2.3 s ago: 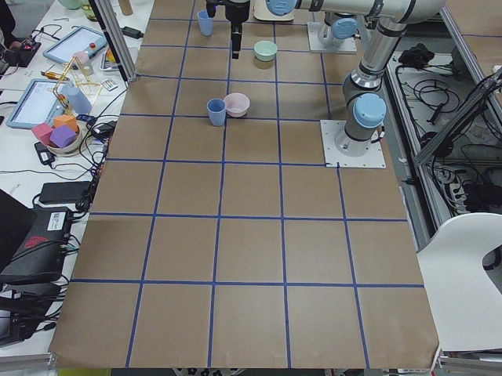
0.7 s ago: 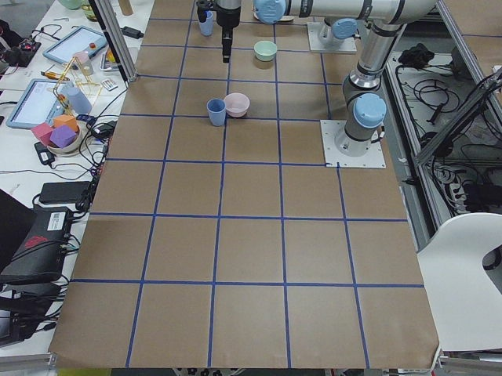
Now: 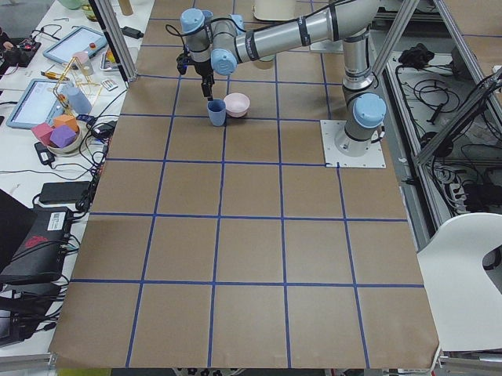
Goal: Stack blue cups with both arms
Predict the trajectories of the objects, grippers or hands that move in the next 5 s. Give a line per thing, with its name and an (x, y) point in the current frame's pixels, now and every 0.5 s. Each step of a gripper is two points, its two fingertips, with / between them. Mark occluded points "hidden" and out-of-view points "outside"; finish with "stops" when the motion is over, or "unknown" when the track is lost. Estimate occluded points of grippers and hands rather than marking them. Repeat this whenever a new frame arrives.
blue cup: (217, 112) (217, 112) (210, 102) (202, 91) (194, 79) (199, 74) (205, 70) stops
robot's left gripper: (211, 101)/(213, 86) (214, 111)/(215, 96) (214, 108)/(214, 104) (199, 93)/(199, 92) (194, 73)/(193, 72) (201, 66)/(201, 65) (205, 64)/(205, 63) (205, 64)/(204, 59) (204, 52)/(202, 38) (238, 38)/(234, 25) (251, 51)/(251, 37)
robot's right gripper: outside outside outside outside (210, 6)/outside (206, 12)/(206, 3) (206, 20)/(207, 11) (207, 22)/(208, 17) (206, 17)/(206, 16) (201, 11)/(201, 10) (202, 28)/(202, 27)

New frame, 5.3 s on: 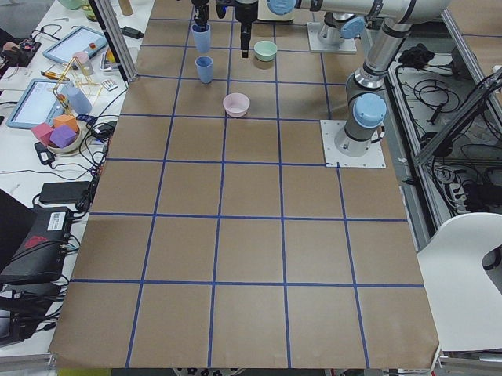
blue cup: (202, 38) (202, 42) (202, 46) (201, 48) (200, 50) (201, 55) (203, 60) stops
robot's right gripper: (206, 35)/(206, 35) (208, 39)/(208, 39) (206, 43)/(206, 43) (206, 46)/(207, 45) (206, 47)/(206, 47) (201, 49)/(204, 43) (200, 37)/(206, 26) (210, 3)/outside outside outside outside

